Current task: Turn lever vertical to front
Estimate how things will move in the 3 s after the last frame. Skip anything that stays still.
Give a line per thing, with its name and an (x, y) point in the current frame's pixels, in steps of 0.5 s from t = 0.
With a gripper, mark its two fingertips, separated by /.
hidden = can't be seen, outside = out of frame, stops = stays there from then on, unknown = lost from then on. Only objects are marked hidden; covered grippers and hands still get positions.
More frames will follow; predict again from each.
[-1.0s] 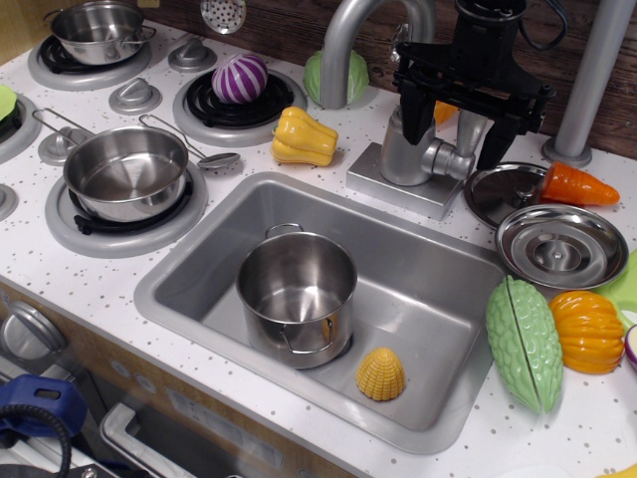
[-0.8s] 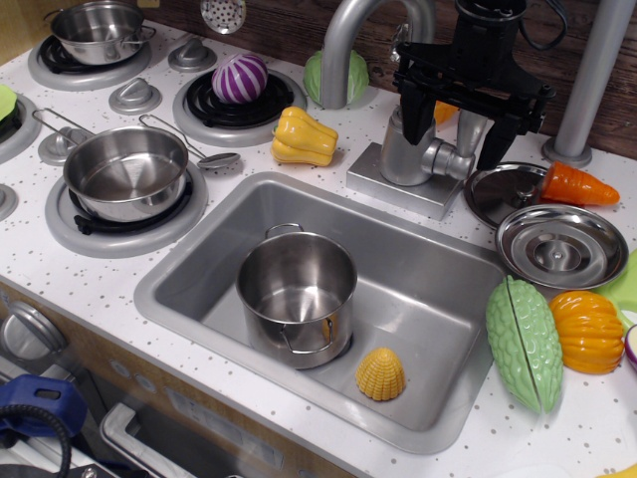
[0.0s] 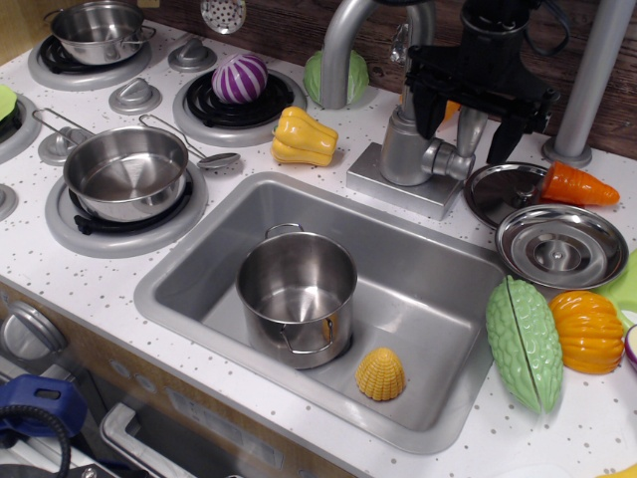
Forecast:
silver faucet lever: (467, 138) (467, 137) (466, 136) (463, 142) (456, 157) (450, 173) (447, 180)
black robot gripper: (426, 136)/(495, 162) (432, 126)/(494, 151) (446, 130)/(482, 142) (443, 142)/(479, 152) (433, 169)/(471, 177) (424, 207)/(461, 213) (420, 221)/(457, 227)

